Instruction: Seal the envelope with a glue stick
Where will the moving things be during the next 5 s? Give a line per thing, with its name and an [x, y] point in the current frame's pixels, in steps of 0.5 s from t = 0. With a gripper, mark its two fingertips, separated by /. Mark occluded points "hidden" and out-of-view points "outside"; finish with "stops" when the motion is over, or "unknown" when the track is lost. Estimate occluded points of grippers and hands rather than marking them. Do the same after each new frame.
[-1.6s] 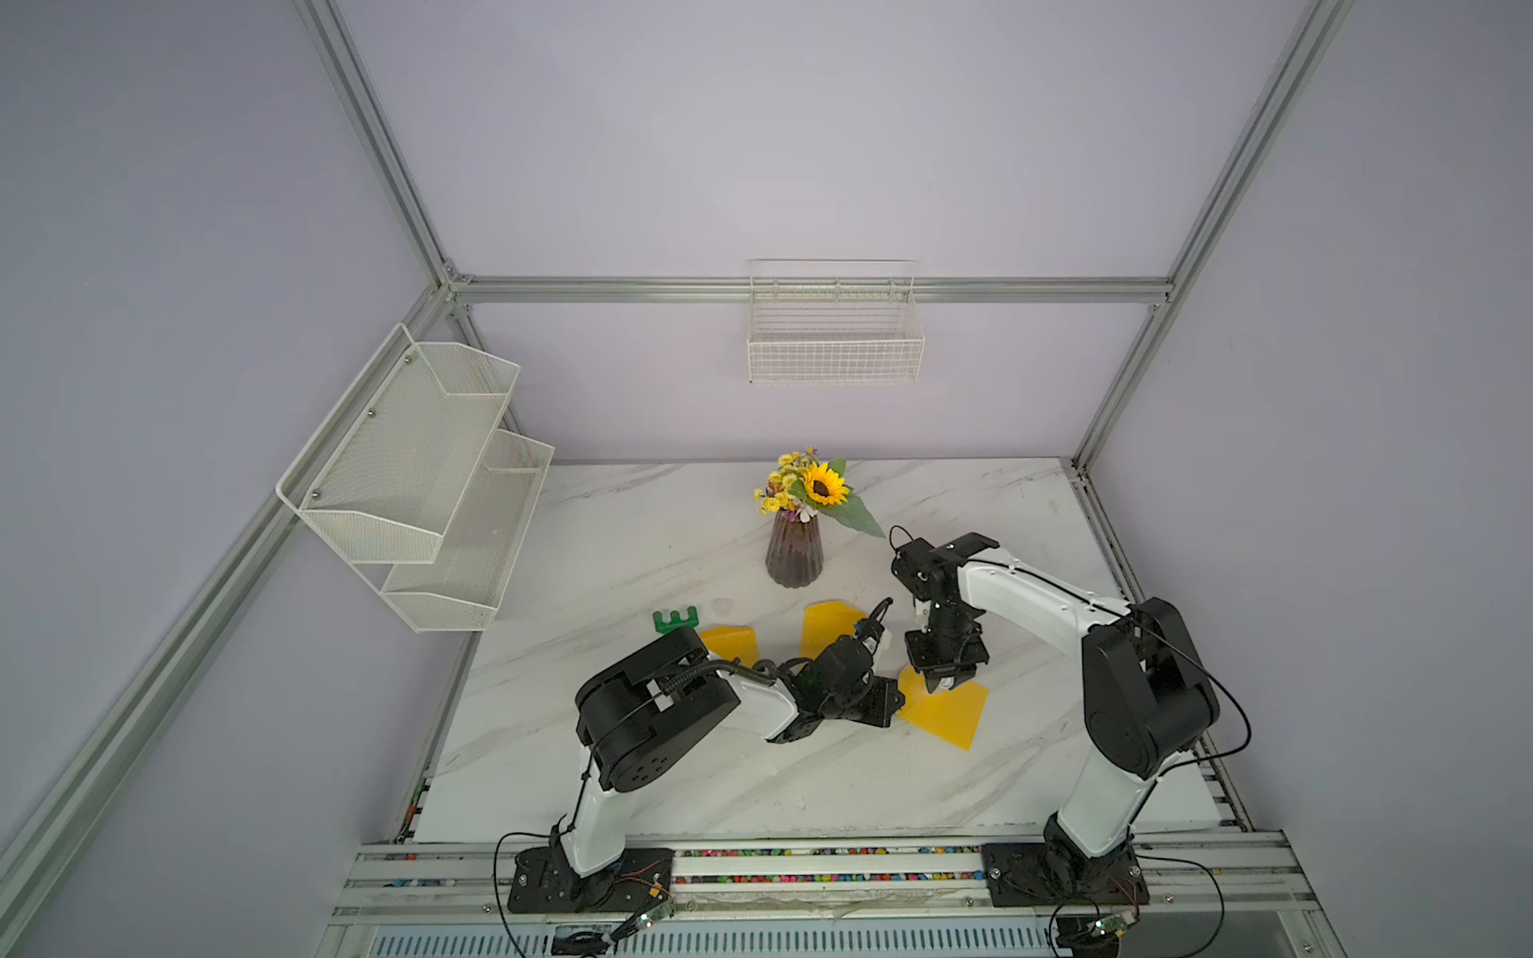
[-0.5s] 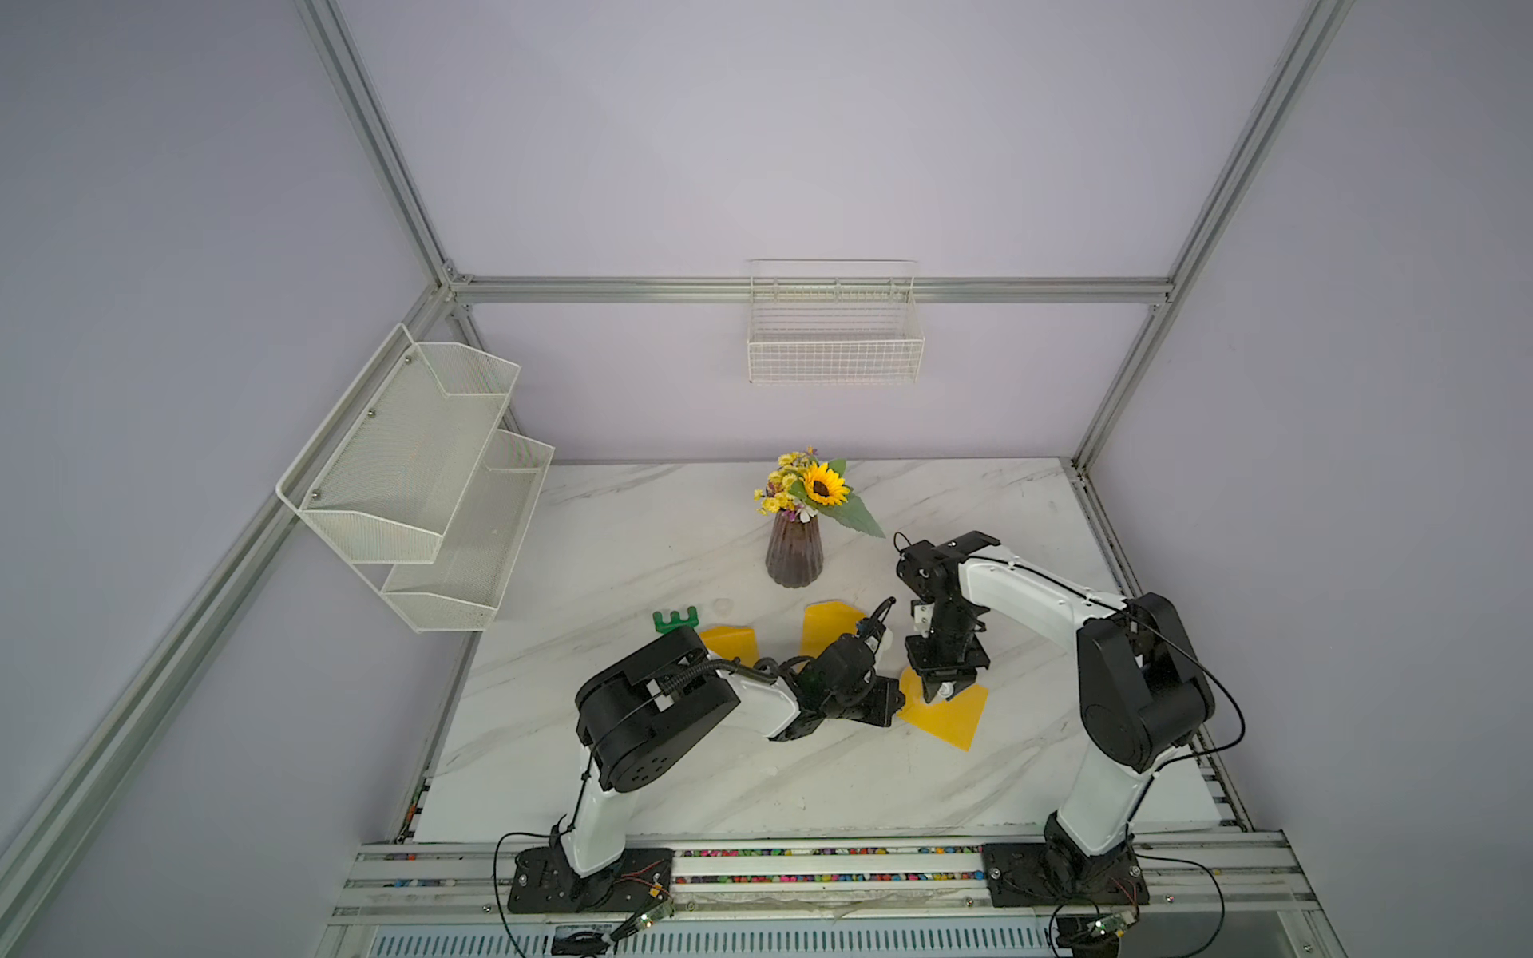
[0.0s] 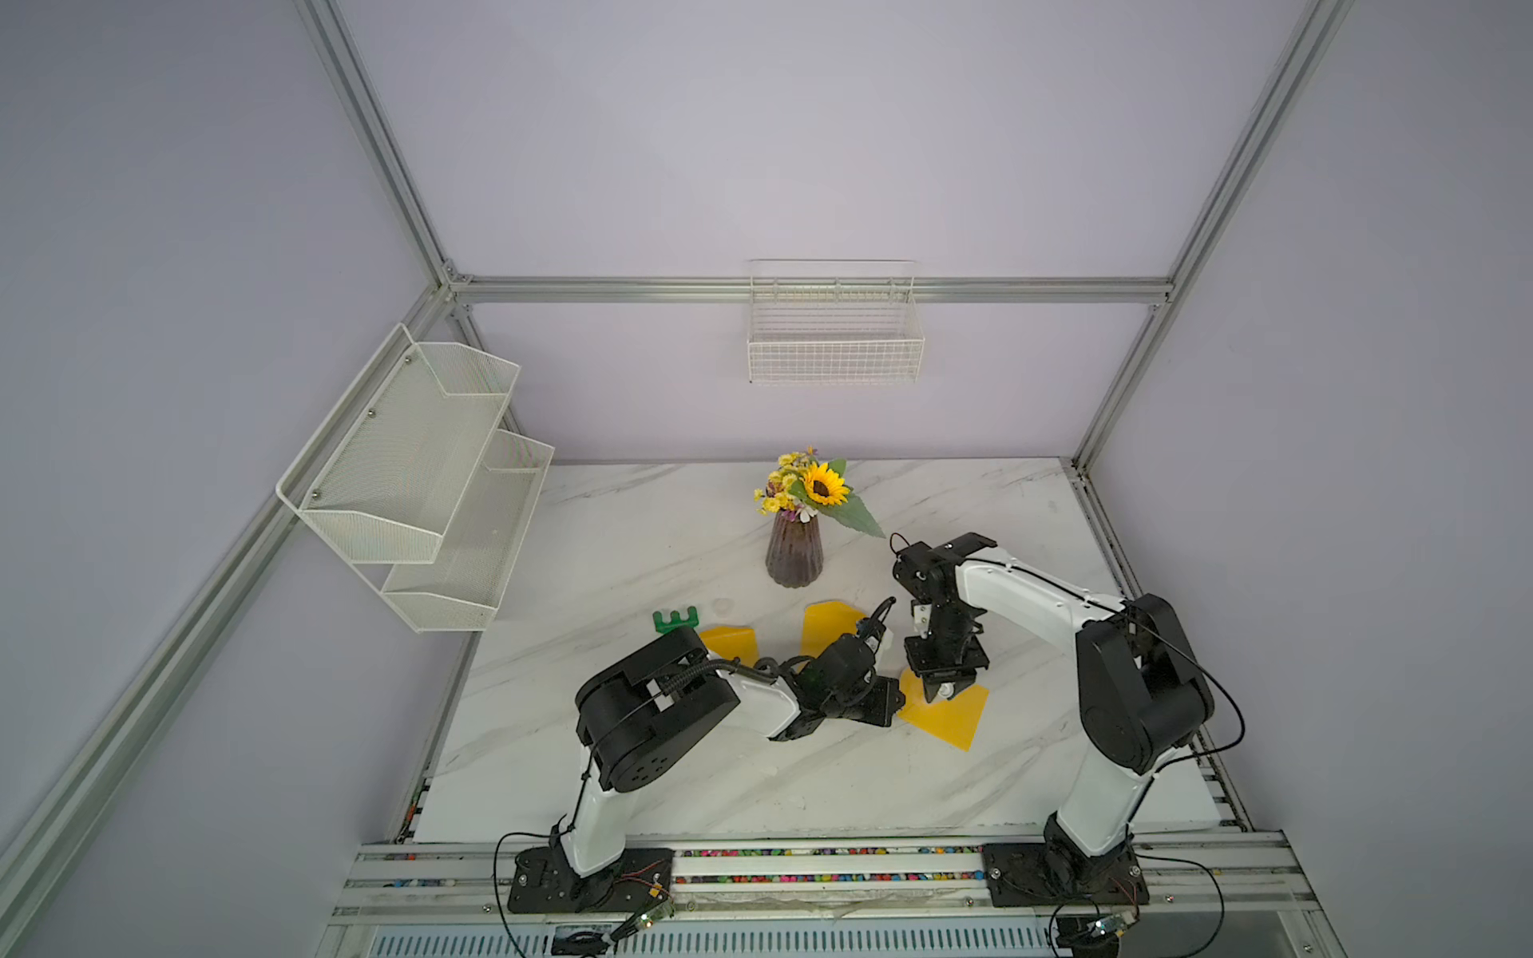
yellow envelope: [941, 704] [941, 704] [941, 704] [941, 704] [941, 704] [941, 704] [935, 706] [926, 709] [917, 711] stops
robot's left gripper: [902, 702]/[903, 702] [902, 702]/[903, 702] [902, 702]/[903, 702] [902, 702]/[903, 702] [902, 702]/[903, 702] [902, 702]/[903, 702] [885, 700]/[886, 700] [861, 699]/[880, 707] [870, 674]/[885, 679] [880, 677]/[881, 678] [865, 677]/[866, 678]
robot's right gripper: [928, 700]/[944, 698] [937, 694]/[952, 691] [934, 687]/[950, 684] [930, 684]/[945, 681] [925, 682]/[941, 680] [921, 682]/[936, 681] [944, 651]/[960, 651] stops

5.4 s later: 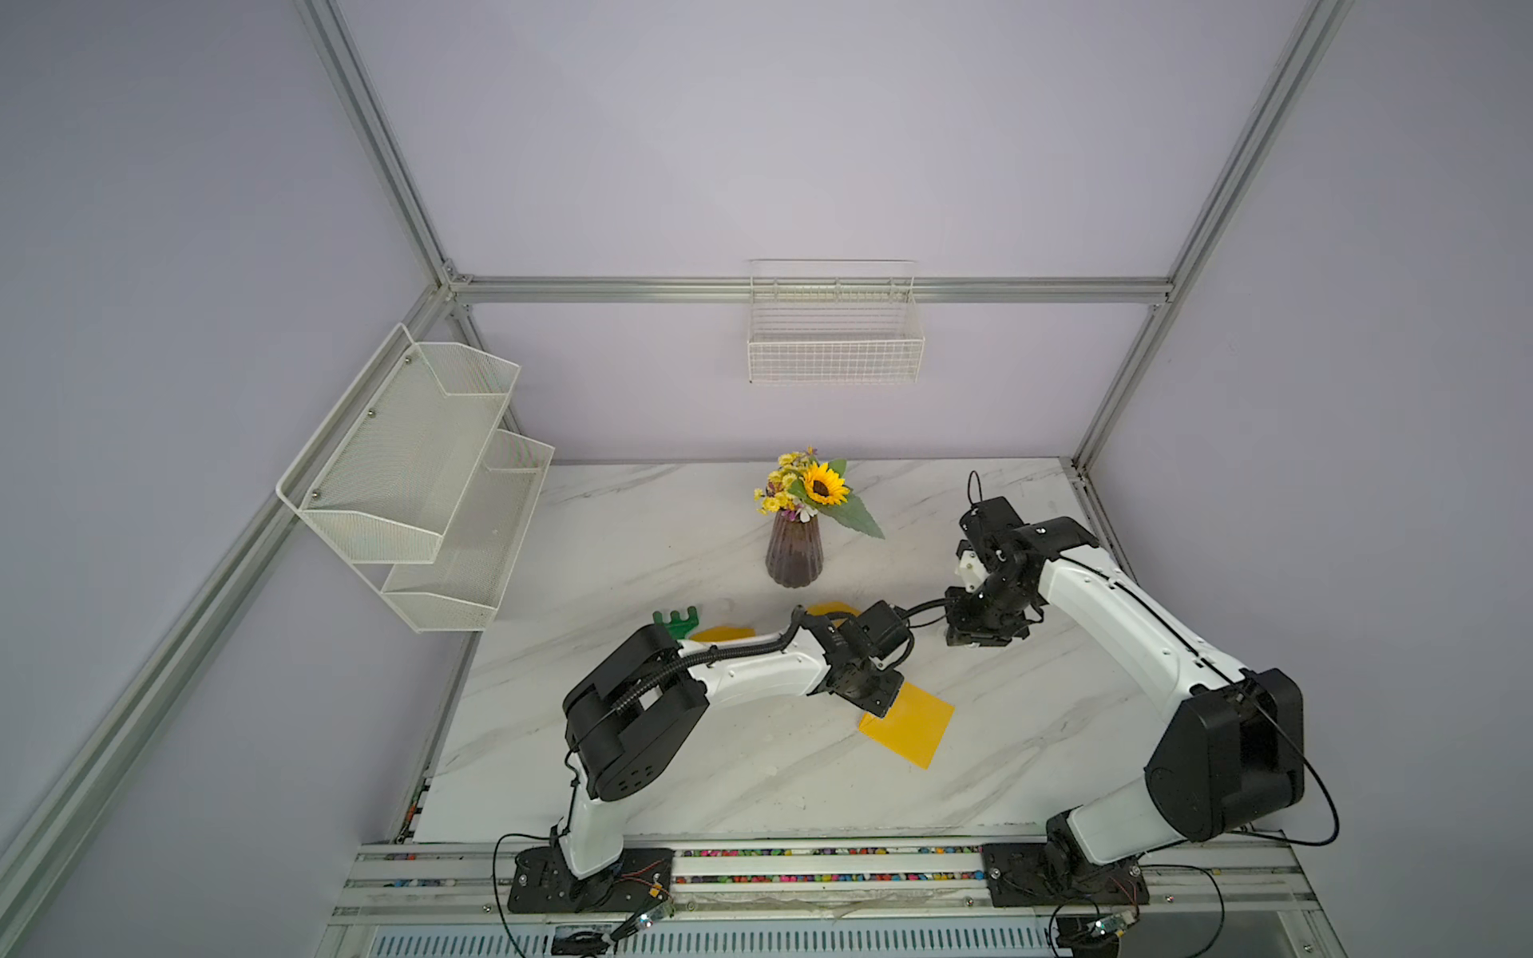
robot's left gripper: [878, 691]/[879, 692] [886, 700]/[888, 701] [887, 706]/[906, 715] [888, 709]/[896, 713] [883, 717]/[889, 720] [881, 721]/[888, 726] [883, 718]/[891, 725] [877, 720]/[885, 727] stops

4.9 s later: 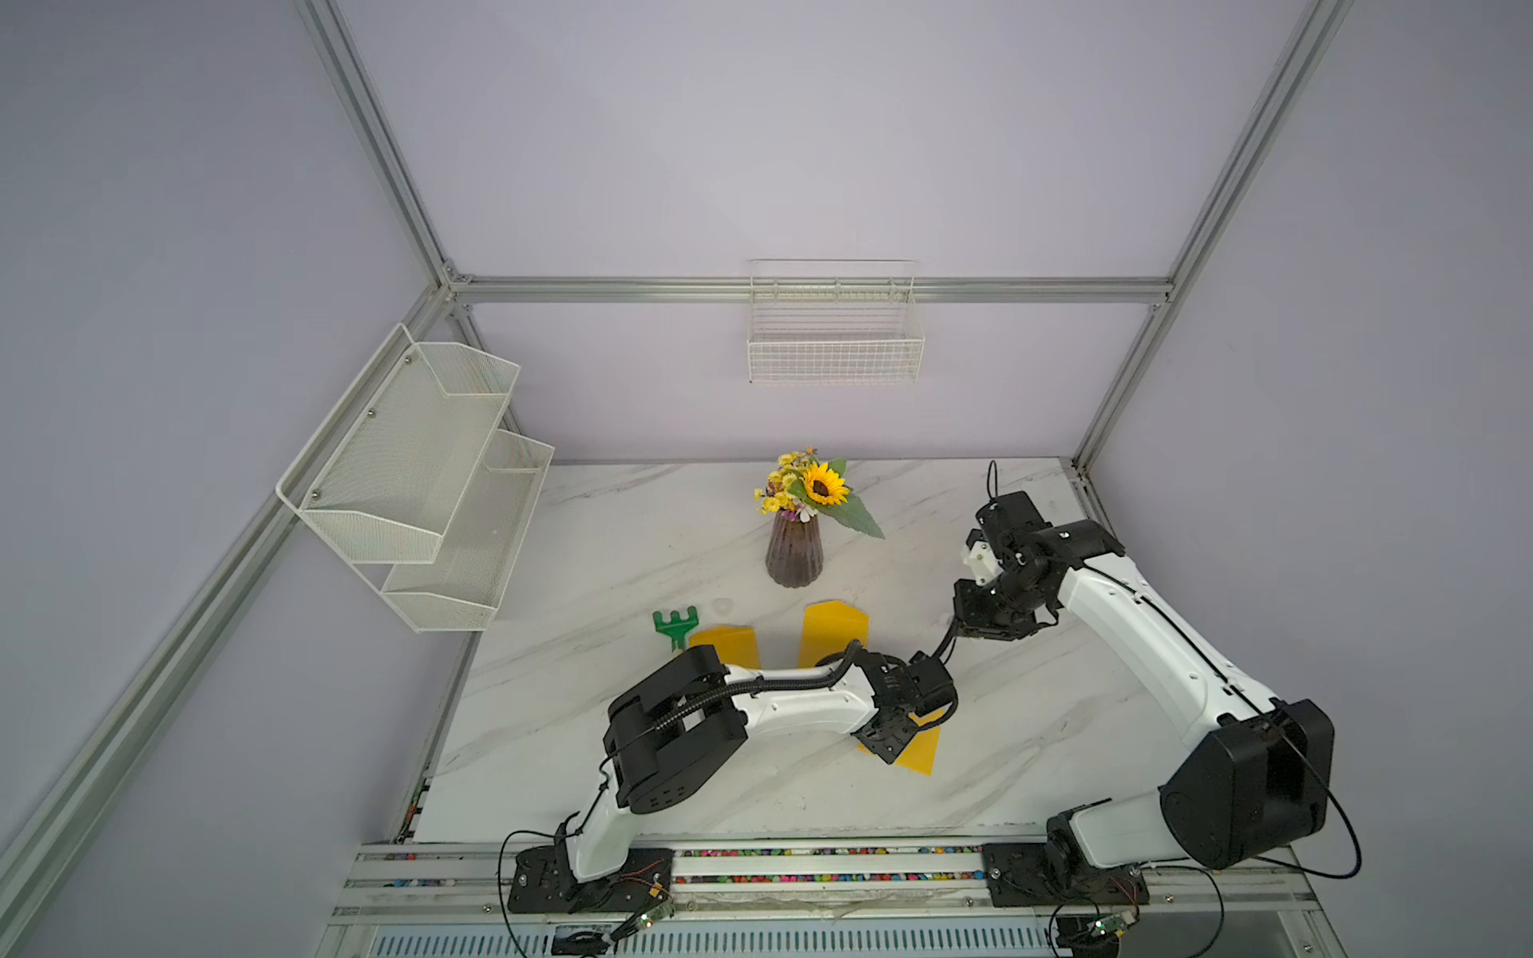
yellow envelope: [901, 728] [901, 728] [901, 728] [901, 728] [904, 726] [905, 725] [905, 721] [905, 714] hidden hidden [915, 675]
robot's left gripper: [871, 725]/[878, 731] [871, 730]/[878, 736] [871, 726]/[878, 733] [874, 715]/[882, 722] [880, 712]/[888, 719] [867, 707]/[886, 724] [859, 721]/[884, 752] [877, 711]/[903, 739] [921, 680]/[944, 707] [904, 683]/[931, 708] [890, 701]/[921, 719]
robot's right gripper: [953, 631]/[969, 633] [953, 633]/[969, 635] [954, 633]/[970, 634] [955, 628]/[971, 630] [955, 628]/[971, 630] [963, 625]/[979, 627] [974, 624]/[991, 626] [1004, 603]/[1022, 606] [1022, 592]/[1040, 595] stops

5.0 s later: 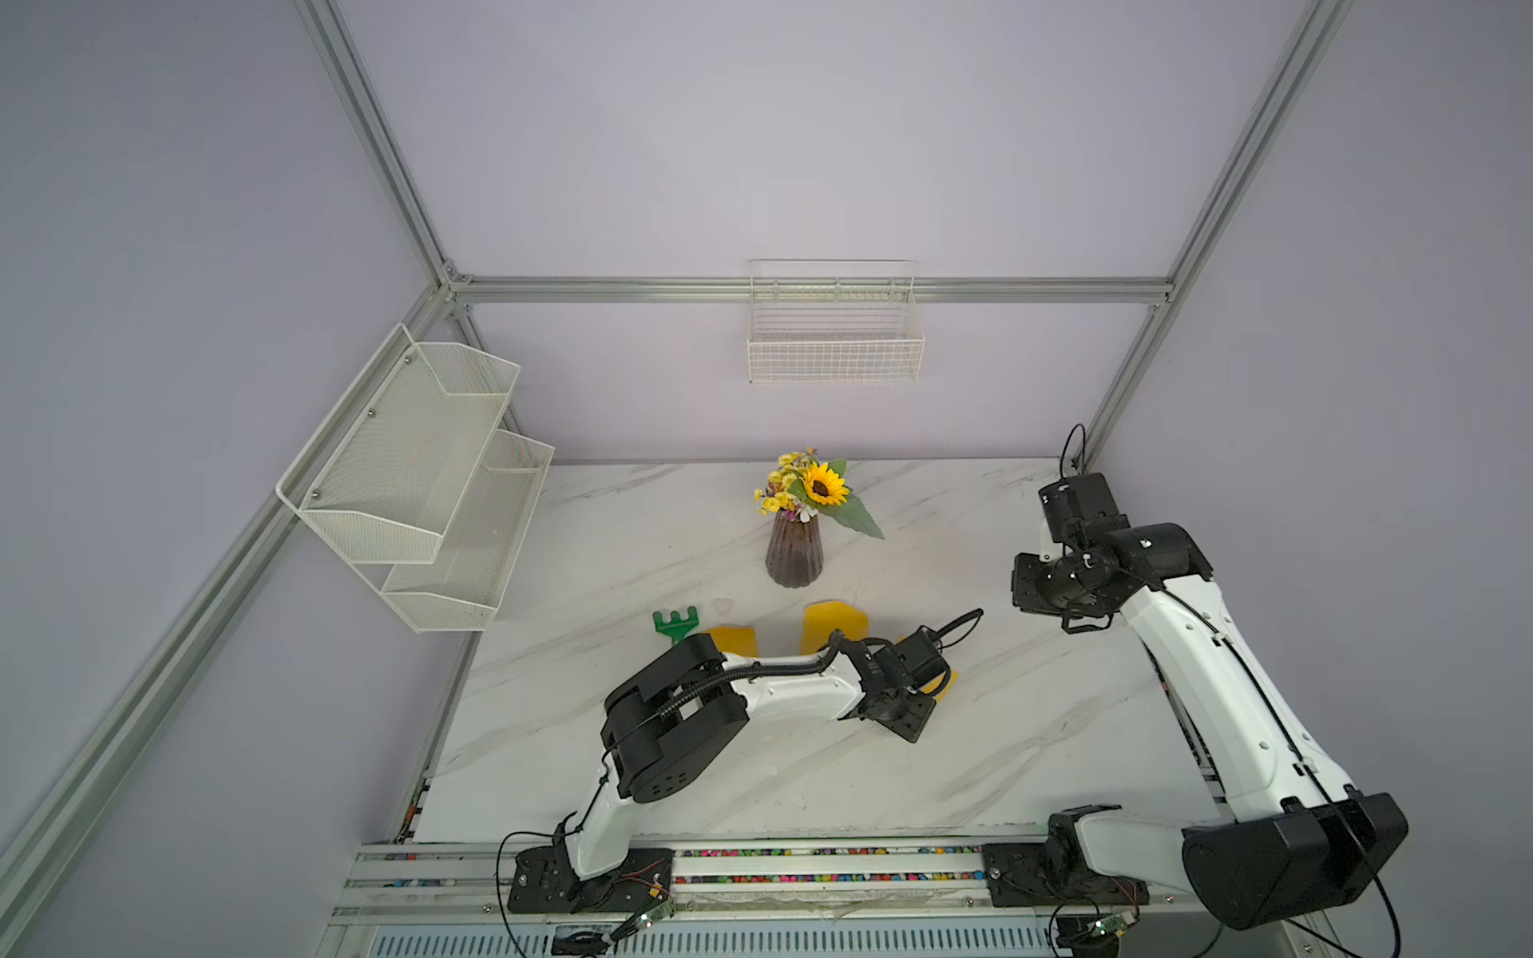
yellow envelope: [915, 675] [917, 647] [905, 630] stops
yellow envelope: [831, 642] [831, 642] [831, 642] [831, 642] [833, 645] [859, 699] [883, 727] stops
robot's left gripper: [890, 701]/[921, 719] [916, 673]/[946, 691] [917, 654]/[945, 674] [846, 636]/[874, 659] [818, 657]/[846, 678] [840, 709]/[871, 728] [867, 718]/[899, 739] [827, 688]/[849, 702] [832, 708]/[843, 715] [844, 714]/[845, 715] [844, 733]/[845, 733]
robot's right gripper: [1023, 595]/[1042, 598] [1023, 595]/[1041, 597] [1023, 595]/[1041, 598] [1022, 595]/[1041, 598] [1021, 595]/[1040, 598] [1019, 595]/[1037, 598] [1018, 594]/[1036, 597] [1018, 594]/[1036, 597] [1016, 595]/[1034, 598] [1002, 605]/[1019, 608] [915, 676]/[931, 674]

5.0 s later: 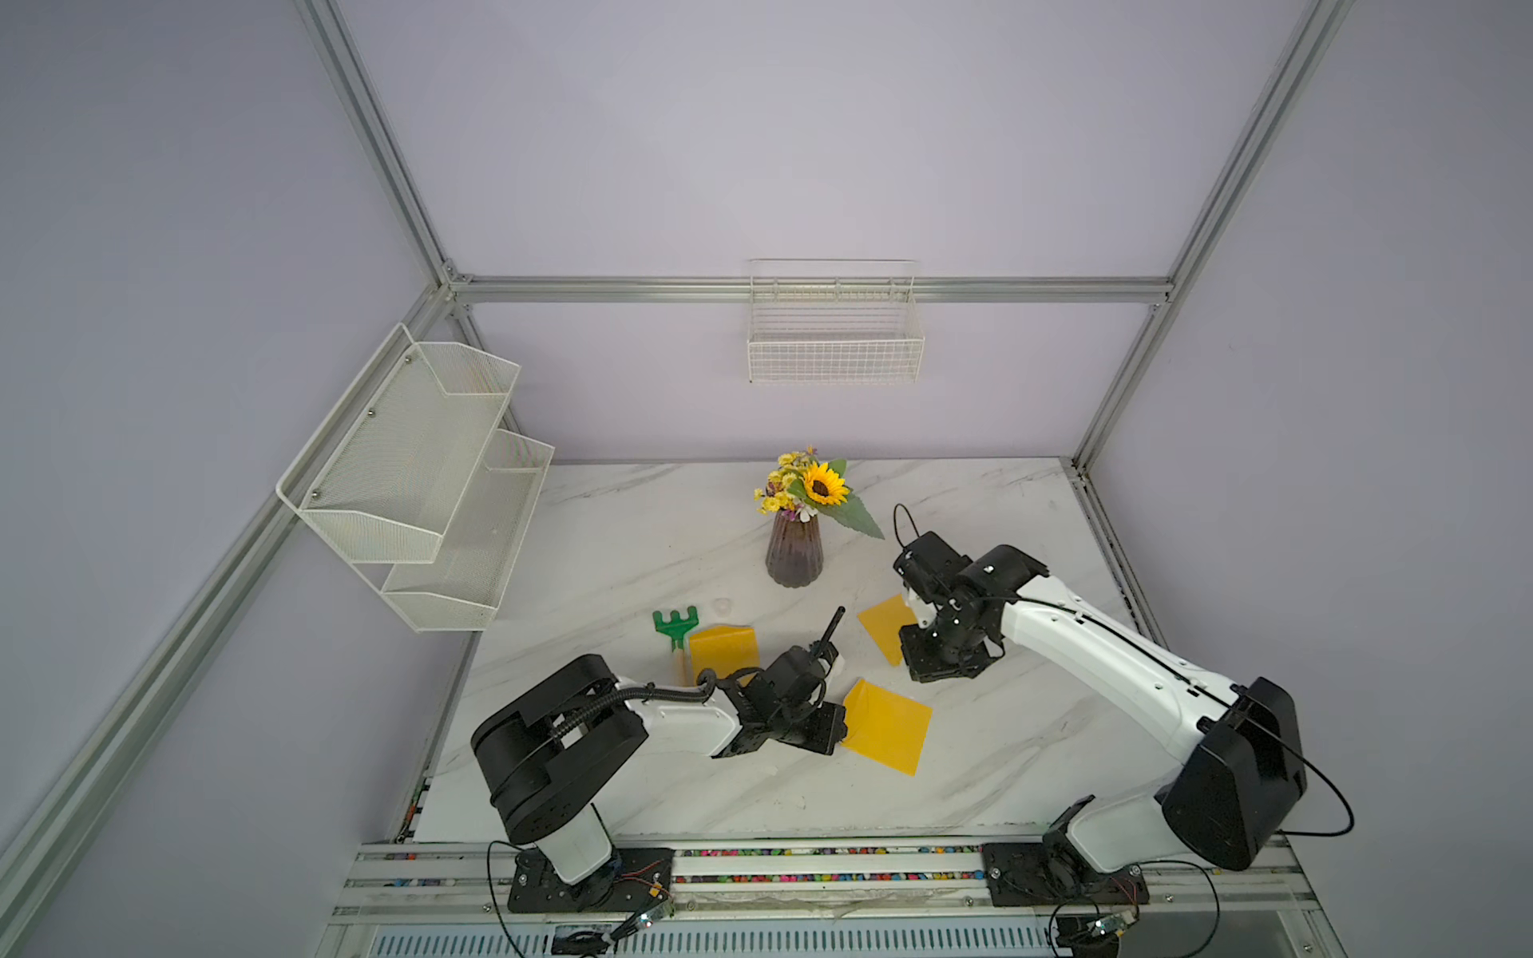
robot's right gripper: [914, 676]/[931, 674] [887, 724]/[903, 720] [878, 725]/[894, 721] [880, 710]/[895, 705] [876, 714]/[892, 710] [876, 715]/[892, 712] [873, 721]/[889, 718] [881, 715]/[896, 711] stops

